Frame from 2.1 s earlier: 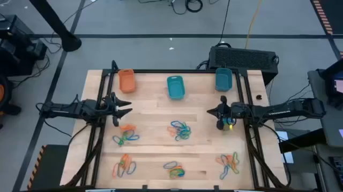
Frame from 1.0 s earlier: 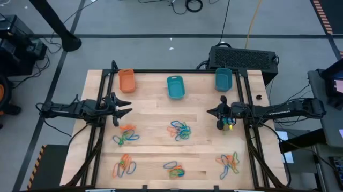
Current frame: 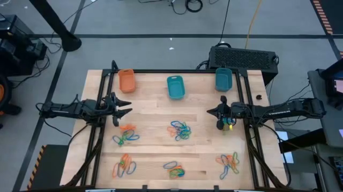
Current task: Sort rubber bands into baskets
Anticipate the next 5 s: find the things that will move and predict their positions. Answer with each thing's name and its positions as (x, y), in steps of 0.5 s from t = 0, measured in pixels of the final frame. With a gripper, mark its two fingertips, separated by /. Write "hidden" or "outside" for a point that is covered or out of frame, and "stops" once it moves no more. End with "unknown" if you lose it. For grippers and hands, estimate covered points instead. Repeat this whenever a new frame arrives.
robot's left gripper: (132, 103)/(133, 109) (132, 103)/(133, 109) (132, 103)/(133, 109) (132, 103)/(133, 109) (132, 102)/(133, 108) (139, 110)/(139, 116) (141, 123)/(141, 130) (138, 133)/(138, 139) (138, 134)/(139, 140) (138, 134)/(138, 140) (139, 138)/(139, 138)
robot's right gripper: (207, 112)/(207, 112) (207, 112)/(207, 112) (207, 112)/(207, 112) (207, 112)/(207, 112) (205, 109)/(205, 109) (195, 103)/(195, 103) (188, 114)/(188, 114) (181, 123)/(180, 120) (182, 128)/(181, 123) stops

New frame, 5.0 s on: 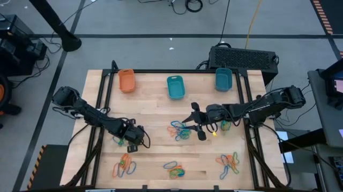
robot's left gripper: (139, 138)/(139, 138) (144, 133)/(144, 133) (159, 117)/(159, 117) (169, 96)/(169, 96) (179, 87)/(179, 87) (179, 85)/(179, 86) (176, 85)/(179, 87) (172, 94)/(174, 97) (165, 116)/(165, 120) (172, 120)/(172, 125) (174, 122)/(173, 126)
robot's right gripper: (183, 128)/(182, 123) (183, 128)/(182, 123) (183, 123)/(182, 118) (182, 114)/(183, 109) (184, 106)/(185, 102) (185, 107)/(186, 102) (185, 107)/(186, 102) (184, 107)/(185, 103) (185, 118)/(185, 114) (186, 126)/(186, 122) (187, 128)/(187, 123)

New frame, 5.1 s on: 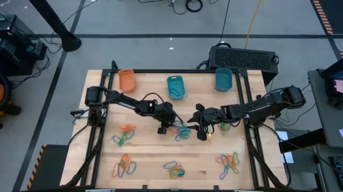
blue rubber band: (177, 124) (174, 117) (171, 110) hidden hidden (173, 89) stops
robot's left gripper: (174, 121)/(173, 126) (173, 123)/(173, 123) (171, 110)/(171, 110) (172, 87)/(172, 87) (173, 83)/(173, 83) (173, 82)/(173, 82) (172, 81)/(174, 84) (175, 91)/(176, 95) (171, 134)/(170, 140) (149, 157)/(149, 162) (133, 160)/(134, 166)
robot's right gripper: (187, 128)/(187, 123) (187, 126)/(187, 121) (184, 121)/(184, 117) (185, 104)/(186, 99) (187, 94)/(189, 90) (186, 97)/(188, 93) (184, 94)/(186, 90) (186, 100)/(187, 96) (194, 128)/(194, 124) (194, 150)/(192, 145) (187, 155)/(186, 150)

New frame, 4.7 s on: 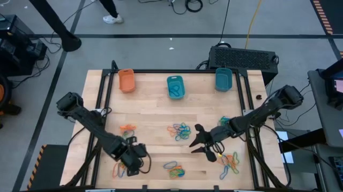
robot's left gripper: (140, 155)/(140, 161) (133, 161)/(134, 166) (131, 165)/(132, 171) (132, 168)/(132, 173) (132, 170)/(133, 173) (139, 171)/(139, 171) (155, 153)/(155, 153) (168, 113)/(168, 113) (175, 86)/(175, 86) stops
robot's right gripper: (191, 153)/(189, 148) (186, 156)/(184, 151) (187, 156)/(186, 151) (184, 155)/(182, 149) (184, 154)/(183, 149) (184, 154)/(183, 149) (185, 153)/(184, 148) (183, 133)/(182, 128) (185, 118)/(186, 113) (189, 105)/(191, 100) (189, 102)/(191, 98)

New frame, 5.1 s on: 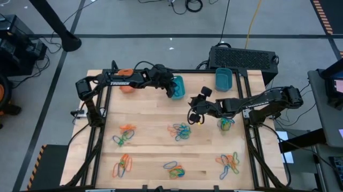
robot's left gripper: (176, 84)/(177, 85) (173, 86)/(175, 89) (155, 122)/(155, 126) (141, 135)/(142, 141) (162, 133)/(162, 139) (173, 128)/(172, 134) stops
robot's right gripper: (189, 103)/(191, 99) (188, 104)/(190, 100) (182, 113)/(183, 108) (185, 119)/(186, 114) (209, 123)/(210, 118) (223, 118)/(226, 115) (223, 120)/(226, 117) (225, 120)/(228, 117) (226, 119)/(227, 119) (219, 117)/(219, 117) (219, 121)/(220, 120)

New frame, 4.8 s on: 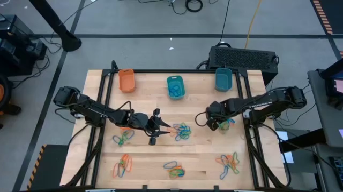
blue rubber band: hidden hidden hidden hidden hidden hidden (190, 133) (188, 131) (188, 129) (187, 128) (187, 126)
robot's left gripper: (171, 127)/(170, 132) (171, 127)/(170, 132) (171, 127)/(170, 132) (171, 127)/(170, 132) (171, 127)/(170, 132) (175, 128)/(175, 133) (181, 126)/(181, 130) (185, 127)/(184, 131) (185, 126)/(185, 130) stops
robot's right gripper: (218, 119)/(218, 119) (219, 123)/(221, 121) (219, 121)/(222, 118) (216, 120)/(219, 118) (216, 117)/(217, 117) (199, 120)/(199, 120) (190, 129)/(190, 129) (189, 128)/(189, 128) (188, 124)/(188, 124) (187, 124)/(187, 124) (186, 120)/(186, 120)

